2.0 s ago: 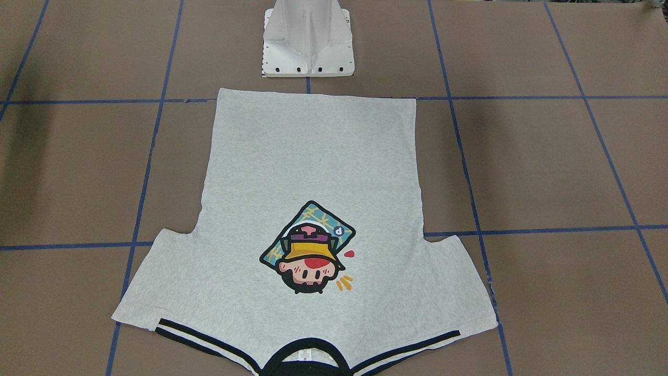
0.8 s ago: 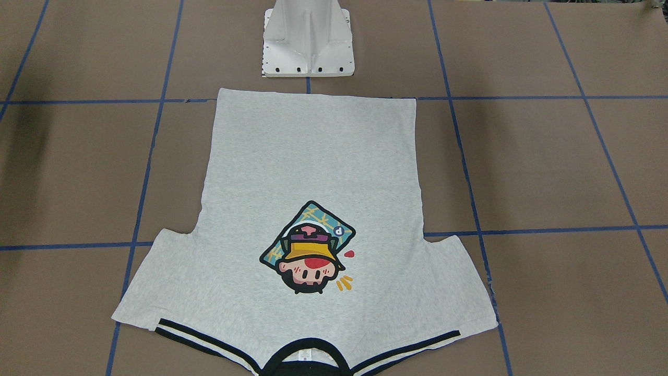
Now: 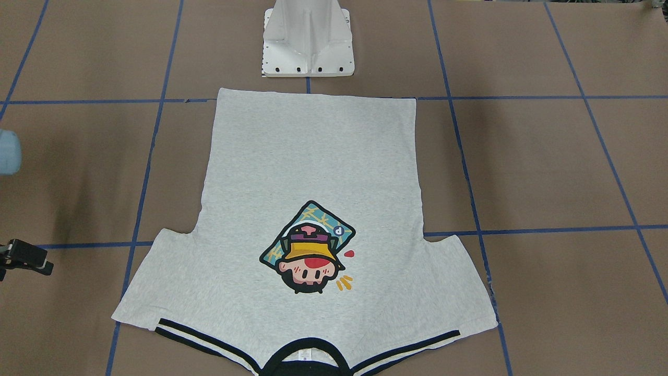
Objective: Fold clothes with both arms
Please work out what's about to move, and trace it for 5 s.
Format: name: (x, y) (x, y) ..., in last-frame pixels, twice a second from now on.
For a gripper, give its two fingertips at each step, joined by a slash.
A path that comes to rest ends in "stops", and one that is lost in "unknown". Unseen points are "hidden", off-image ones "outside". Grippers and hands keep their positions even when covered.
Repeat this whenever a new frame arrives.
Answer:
robot's right gripper: (49, 270)/(6, 276) (98, 289)/(56, 292) (120, 293)/(78, 296) (136, 305)/(96, 304) (133, 322)/(96, 319) (127, 325)/(101, 323) (118, 324)/(116, 324) (157, 314)/(156, 314) (221, 313)/(221, 313) (231, 326)/(231, 326) (223, 332)/(223, 332)

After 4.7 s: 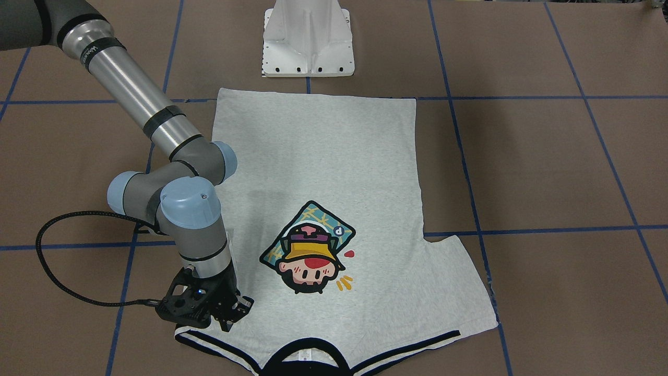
robot's left gripper: outside outside outside/(664, 149) (643, 192)/(606, 173) (546, 240)/(513, 232) (512, 290)/(479, 285) (504, 309)/(475, 307) (499, 316)/(477, 314) (495, 320)/(480, 319) (476, 323)/(475, 323) (427, 309)/(426, 309)
robot's right gripper: (228, 328)/(228, 328) (229, 335)/(216, 331) (231, 327)/(192, 320) (209, 251)/(169, 250) (190, 215)/(151, 216) (173, 190)/(135, 193) (174, 189)/(136, 192) (173, 192)/(135, 195) (171, 195)/(133, 197) (168, 198)/(130, 199) (167, 200)/(129, 201)

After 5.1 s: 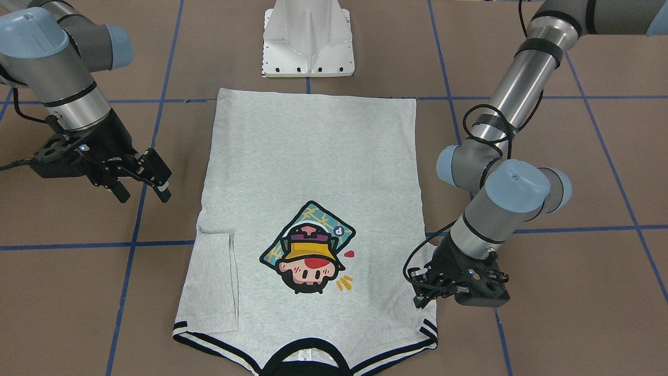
robot's left gripper: (419, 305)/(418, 305) (399, 306)/(398, 306) (396, 315)/(395, 315) (395, 321)/(393, 321) (404, 300)/(371, 302) (420, 221)/(389, 216) (432, 183)/(402, 175) (423, 173)/(393, 165) (420, 170)/(390, 161) stops
robot's right gripper: (167, 200)/(129, 201) (167, 202)/(129, 202) (168, 204)/(130, 204) (168, 204)/(130, 204) (173, 204)/(135, 204) (198, 177)/(164, 171) (217, 120)/(189, 111) (222, 93)/(200, 81) (223, 91)/(202, 78) (231, 90)/(210, 78) (231, 93)/(211, 81)

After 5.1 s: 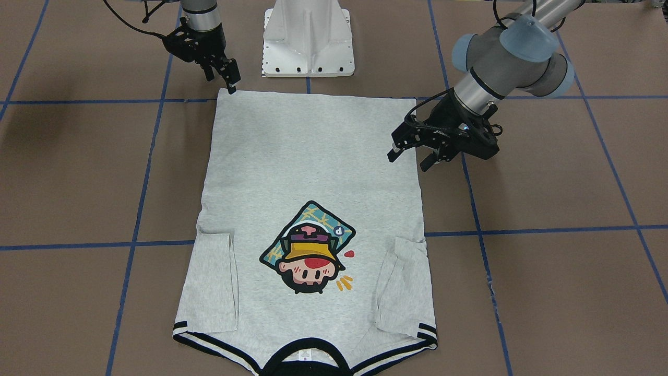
robot's left gripper: (420, 170)/(390, 161) (423, 168)/(394, 159) (425, 167)/(395, 158) (423, 158)/(395, 151) (411, 130)/(384, 130) (408, 110)/(383, 114) (413, 104)/(389, 110) (412, 99)/(389, 106) (414, 100)/(394, 107) (412, 101)/(398, 106) (413, 100)/(400, 105)
robot's right gripper: (232, 94)/(212, 82) (236, 98)/(217, 87) (223, 101)/(221, 99) (224, 96)/(223, 96) (219, 93)/(219, 93) (213, 94)/(213, 94) stops

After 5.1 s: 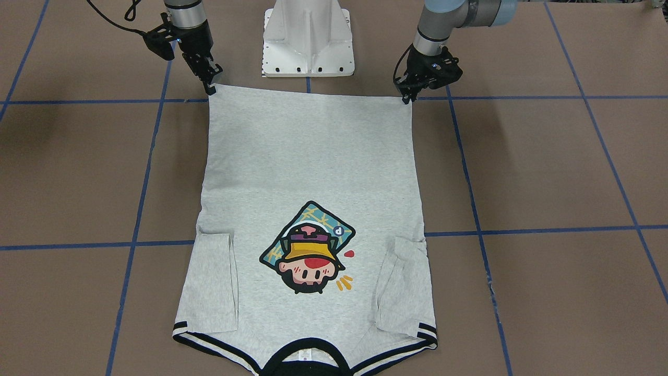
grey printed T-shirt: (309, 235) (308, 233) (308, 220) (308, 206) (309, 206) (310, 214) (311, 222) (312, 230) (313, 237) (314, 243) (314, 248)
robot's left gripper: (411, 101)/(402, 104) (400, 91)/(399, 91) (391, 64)/(390, 64) (386, 50)/(385, 50) (390, 48)/(390, 48) (392, 53)/(392, 53) (399, 83)/(399, 83) (419, 128)/(418, 128) (426, 176)/(426, 176) (446, 219)/(445, 219) (448, 235)/(447, 235)
robot's right gripper: (212, 95)/(211, 95) (212, 95)/(211, 95) (206, 85)/(205, 85) (204, 65)/(203, 65) (207, 56)/(206, 55) (201, 63)/(200, 63) (188, 111)/(188, 111) (176, 167)/(175, 166) (171, 219)/(170, 218) (175, 257)/(175, 256) (182, 274)/(181, 274)

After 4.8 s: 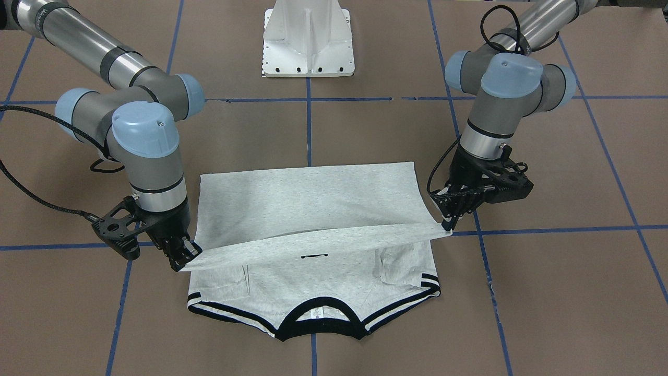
grey printed T-shirt: (314, 248) (314, 248) (314, 248) (314, 248) (314, 248) (314, 248) (314, 248) (314, 248) (314, 248) (314, 248) (305, 231)
robot's left gripper: (447, 229)/(447, 229) (448, 241)/(447, 242) (452, 249)/(447, 250) (464, 251)/(447, 254) (465, 249)/(448, 252) (460, 243)/(442, 245) (461, 244)/(443, 246) (462, 244)/(445, 246) (465, 244)/(447, 246) (470, 240)/(452, 242) (468, 236)/(450, 238)
robot's right gripper: (179, 268)/(178, 267) (183, 279)/(182, 279) (189, 283)/(183, 279) (197, 273)/(185, 264) (197, 209)/(183, 199) (204, 183)/(190, 171) (210, 181)/(195, 169) (210, 183)/(196, 172) (209, 181)/(202, 176) (208, 179)/(208, 179) (210, 150)/(209, 150)

